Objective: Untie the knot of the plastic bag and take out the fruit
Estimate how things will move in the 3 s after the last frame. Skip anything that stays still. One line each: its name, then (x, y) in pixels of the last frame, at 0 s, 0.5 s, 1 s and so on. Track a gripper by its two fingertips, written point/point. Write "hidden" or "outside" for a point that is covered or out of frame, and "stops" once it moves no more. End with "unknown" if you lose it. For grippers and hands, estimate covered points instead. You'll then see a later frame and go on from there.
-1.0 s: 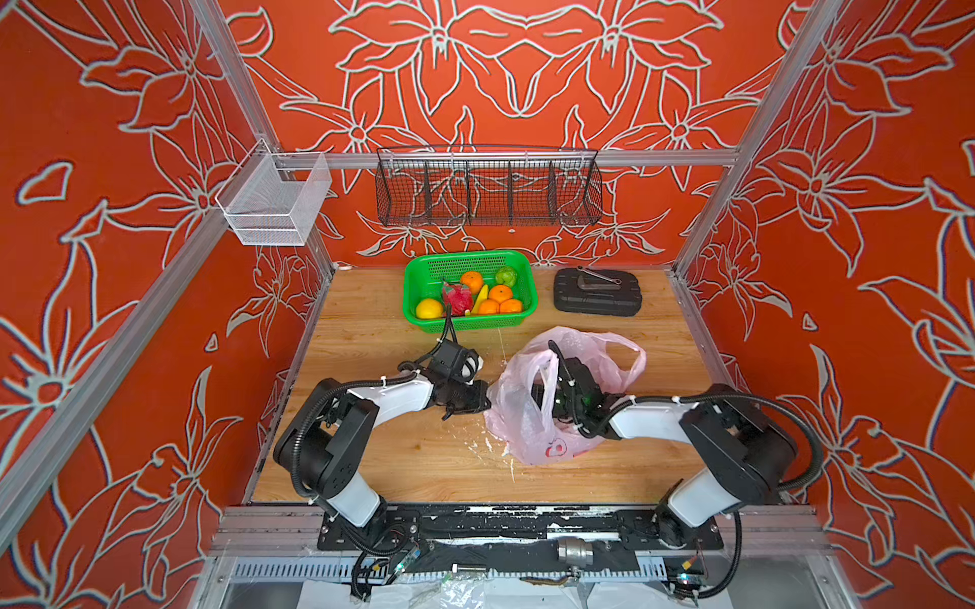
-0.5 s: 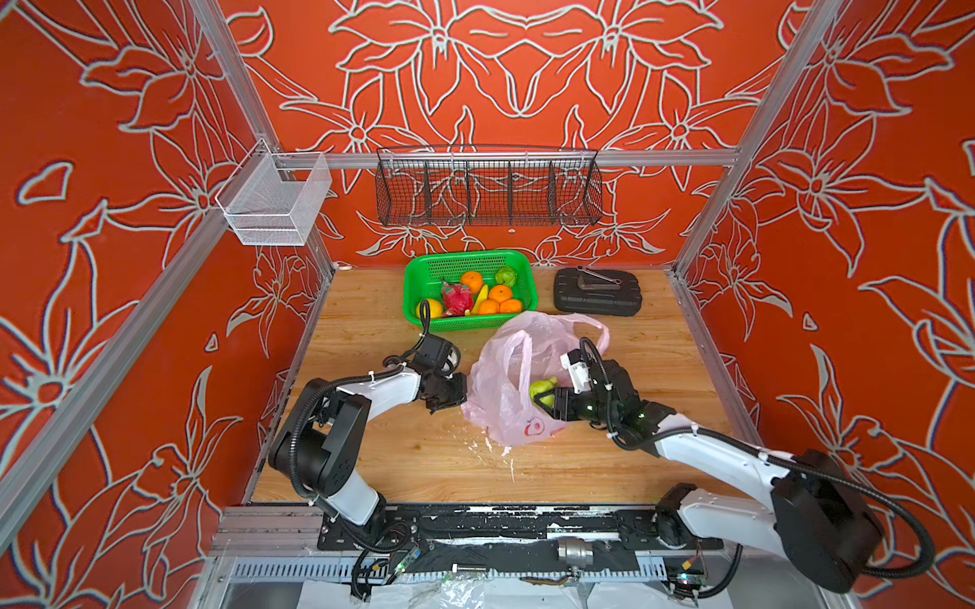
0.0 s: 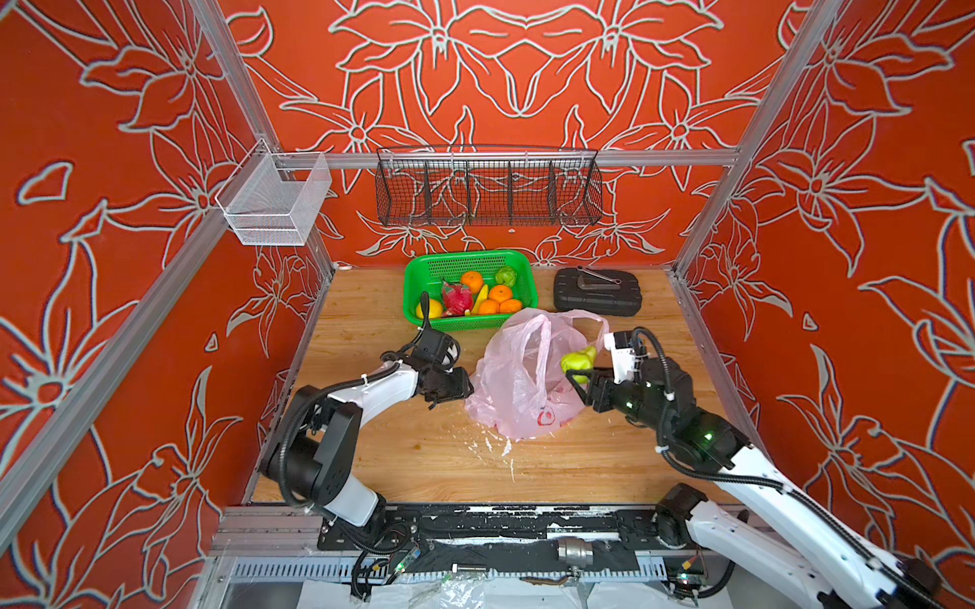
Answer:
green pear: (577, 364) hidden hidden hidden (483, 288) stops
robot's left gripper: (458, 394)/(473, 391) (438, 368)/(469, 364) (405, 378)/(442, 370) (395, 384)/(432, 374) (367, 381)/(405, 370) (381, 374)/(418, 374) (382, 363)/(417, 363)
robot's right gripper: (568, 373)/(584, 370) (517, 286)/(534, 279) (475, 290)/(491, 287) (472, 291)/(497, 287) (552, 275)/(591, 269) (639, 377)/(680, 384) (624, 358)/(662, 363)

